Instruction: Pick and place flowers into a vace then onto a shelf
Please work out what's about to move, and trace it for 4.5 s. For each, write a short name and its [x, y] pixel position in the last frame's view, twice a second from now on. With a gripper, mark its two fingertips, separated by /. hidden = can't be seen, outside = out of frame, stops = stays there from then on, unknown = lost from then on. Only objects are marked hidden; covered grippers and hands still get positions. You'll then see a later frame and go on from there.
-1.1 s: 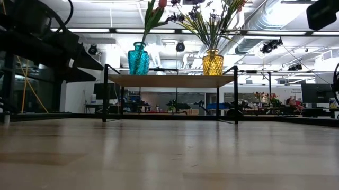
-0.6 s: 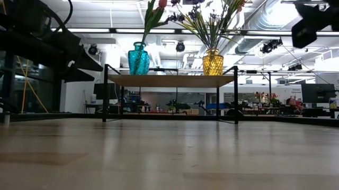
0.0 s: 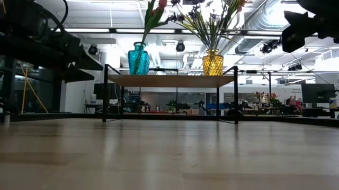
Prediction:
robot's left gripper: [96, 67]/[105, 56] [96, 66]/[105, 56] [93, 72]/[103, 65] [92, 63]/[100, 53] [90, 52]/[97, 37] stops

